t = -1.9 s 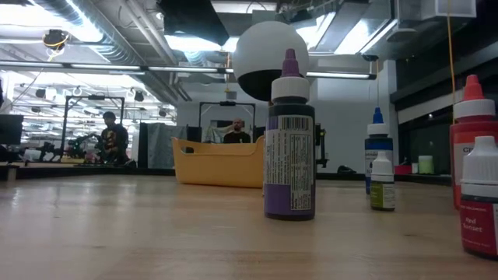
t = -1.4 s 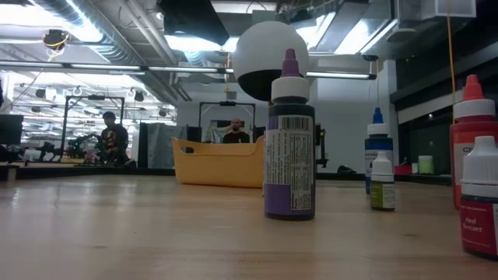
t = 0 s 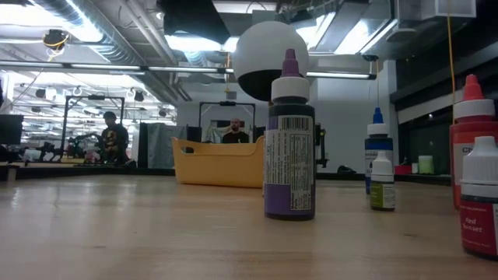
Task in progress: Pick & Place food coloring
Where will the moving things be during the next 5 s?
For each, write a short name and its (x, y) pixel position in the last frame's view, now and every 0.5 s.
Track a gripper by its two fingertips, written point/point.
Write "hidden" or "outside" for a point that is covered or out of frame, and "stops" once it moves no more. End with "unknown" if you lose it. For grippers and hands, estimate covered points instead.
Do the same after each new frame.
small dark food coloring bottle: hidden hidden hidden (329, 33) (315, 47) (313, 48) (310, 47) (307, 45) (307, 46) (289, 50) (268, 70)
robot's left gripper: (226, 41)/(228, 38) (227, 34)/(230, 29) (242, 18)/(244, 7) (267, 8)/outside (303, 28)/(304, 18) (311, 38)/(313, 29) (311, 39)/(313, 31) (310, 40)/(313, 32) (311, 38)/(312, 36) (311, 35)/(312, 33) (267, 63)/(268, 60)
robot's right gripper: outside outside (395, 2)/(386, 10) (328, 46)/(326, 51) (313, 61)/(311, 64) (311, 62)/(310, 65) (308, 59)/(307, 62) (304, 54)/(303, 57) (304, 54)/(303, 57) (305, 39)/(302, 46) (341, 27)/(337, 33)

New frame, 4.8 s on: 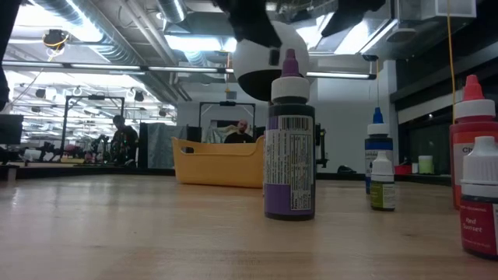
small dark food coloring bottle: (275, 53) (258, 96) (230, 142) hidden hidden hidden hidden hidden hidden hidden hidden
robot's left gripper: (280, 49)/(280, 47) (261, 92)/(262, 90) (233, 137)/(235, 137) (236, 153)/(238, 153) (235, 154)/(237, 155) (234, 164)/(236, 165) (233, 165)/(235, 166) (229, 163)/(233, 165) (224, 116)/(228, 117) (205, 72)/(207, 72) (202, 71)/(204, 72)
robot's right gripper: (328, 28)/(323, 36) (358, 24)/(354, 30) (361, 26)/(358, 27) (360, 29)/(356, 30) (360, 29)/(356, 30) (360, 29)/(356, 30) (360, 29)/(356, 30) (360, 29)/(356, 30) (371, 18)/(363, 20) (411, 17)/(387, 19) outside

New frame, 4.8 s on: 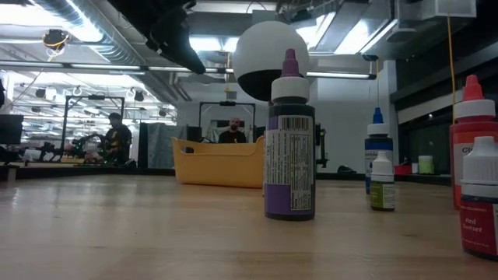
small red food coloring bottle: (486, 198) (486, 198) (486, 198) (486, 198) (486, 198) (472, 195) (478, 196) (480, 197) (493, 194) (384, 7) (307, 16)
robot's left gripper: (202, 73)/(204, 73) (203, 69)/(204, 70) (205, 27)/(208, 24) (199, 4)/(202, 0) (199, 5)/(203, 2) (199, 5)/(203, 2) (199, 6)/(203, 1) (199, 5)/(203, 1) (199, 6)/(203, 1) (206, 17)/(209, 9) (228, 8)/outside
robot's right gripper: outside outside outside outside/(455, 243) outside/(438, 256) outside/(482, 277) outside outside outside (401, 13)/(387, 29) (294, 30)/(293, 37)

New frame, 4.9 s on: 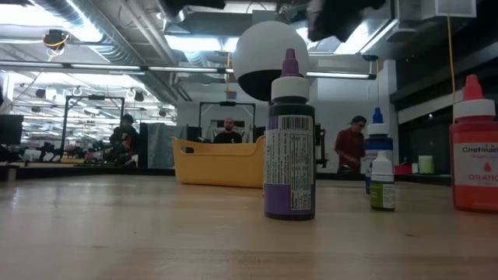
small red food coloring bottle: (316, 16) (275, 22) (261, 40) (258, 43) (256, 44) (255, 41) (253, 46) (242, 72) (231, 98) (227, 119) (235, 134)
robot's left gripper: (225, 7)/outside (230, 26)/(230, 15) (240, 23)/(240, 11) (260, 34)/(261, 24) (260, 36)/(261, 30) (262, 31)/(263, 27) (258, 33)/(259, 29) (243, 58)/(244, 55) (238, 96)/(239, 94) (235, 113)/(237, 112) (256, 138)/(259, 138)
robot's right gripper: (312, 31)/(309, 39) (270, 34)/(271, 39) (250, 54)/(251, 58) (250, 55)/(251, 59) (250, 51)/(251, 55) (250, 47)/(251, 51) (250, 39)/(252, 46) (295, 18)/(294, 25) (334, 5)/(333, 15) (340, 5)/(338, 13) (340, 8)/(337, 12)

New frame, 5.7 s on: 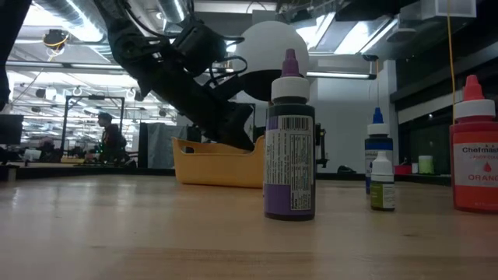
robot's left gripper: (250, 149)/(253, 149) (254, 145)/(257, 145) (253, 153)/(256, 154) (255, 153)/(258, 154) (256, 153)/(259, 153) (260, 159)/(264, 160) (258, 162)/(261, 163) (257, 162)/(262, 163) (255, 142)/(260, 144) (236, 63)/(241, 62) (200, 10)/(200, 2)
robot's right gripper: (337, 16)/(334, 19) (336, 18)/(333, 21) (335, 17)/(333, 20) (336, 16)/(333, 19) (336, 16)/(332, 19) (336, 15)/(332, 19) (336, 14)/(332, 18) (336, 14)/(333, 18) (337, 16)/(333, 19) (339, 13)/(335, 17) outside/(361, 3)

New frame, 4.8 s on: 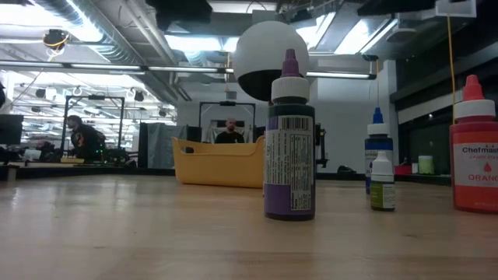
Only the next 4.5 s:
large orange food coloring bottle: (477, 148) (477, 148) (477, 148) (474, 148) (470, 148) stops
robot's left gripper: (212, 22)/(213, 15) (196, 17)/(195, 10) (199, 24)/(197, 18) (208, 17)/(206, 12) (211, 12)/(210, 5) (211, 12)/(210, 6) (210, 12)/(209, 6) (209, 13)/(209, 6) (182, 13)/(176, 5) (171, 17)/(164, 10)
robot's right gripper: (370, 12)/(358, 14) outside outside/(427, 4) outside/(466, 154) (473, 134)/(434, 142) outside/(496, 43) outside outside (391, 262)/(412, 273) outside/(465, 271)

